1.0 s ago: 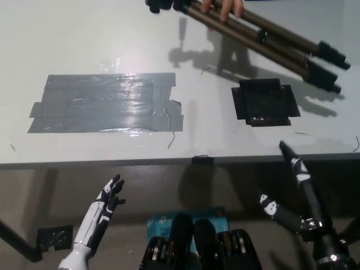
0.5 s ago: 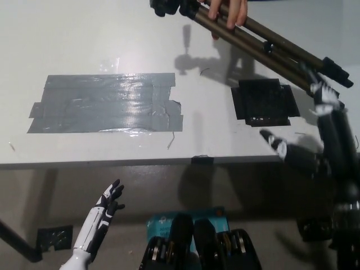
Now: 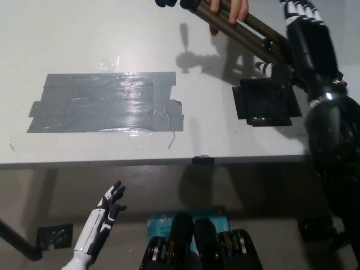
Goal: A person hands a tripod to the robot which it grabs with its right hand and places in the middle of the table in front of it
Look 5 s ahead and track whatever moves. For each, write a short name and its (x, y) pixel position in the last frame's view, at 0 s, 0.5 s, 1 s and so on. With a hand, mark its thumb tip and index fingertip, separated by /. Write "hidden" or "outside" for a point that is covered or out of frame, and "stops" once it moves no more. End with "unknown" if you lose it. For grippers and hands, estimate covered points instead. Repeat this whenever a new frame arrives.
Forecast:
folded bronze and black tripod: (263, 42) (261, 37) (255, 52) (258, 61) (254, 58) (245, 68) (245, 92) (245, 100) stops
left robot hand: (125, 208)/(119, 182) (126, 208)/(120, 182) (126, 211)/(121, 186) (125, 221)/(121, 195) (126, 224)/(121, 198) (128, 225)/(122, 198) (129, 225)/(122, 198) (129, 225)/(123, 197) (130, 225)/(123, 196) (130, 219)/(124, 190) (125, 209)/(125, 188)
right robot hand: (257, 66)/(281, 0) (252, 72)/(255, 2) (256, 67)/(262, 32) (256, 73)/(263, 29) (252, 70)/(254, 23) (247, 83)/(240, 40) (247, 106)/(238, 58) (245, 115)/(236, 68) (244, 112)/(244, 55) (262, 111)/(268, 43) (251, 212)/(261, 137)
human hand: (214, 33)/(214, 10) (214, 30)/(211, 6) (219, 52)/(220, 32) (224, 62)/(235, 44) outside outside outside outside outside outside outside

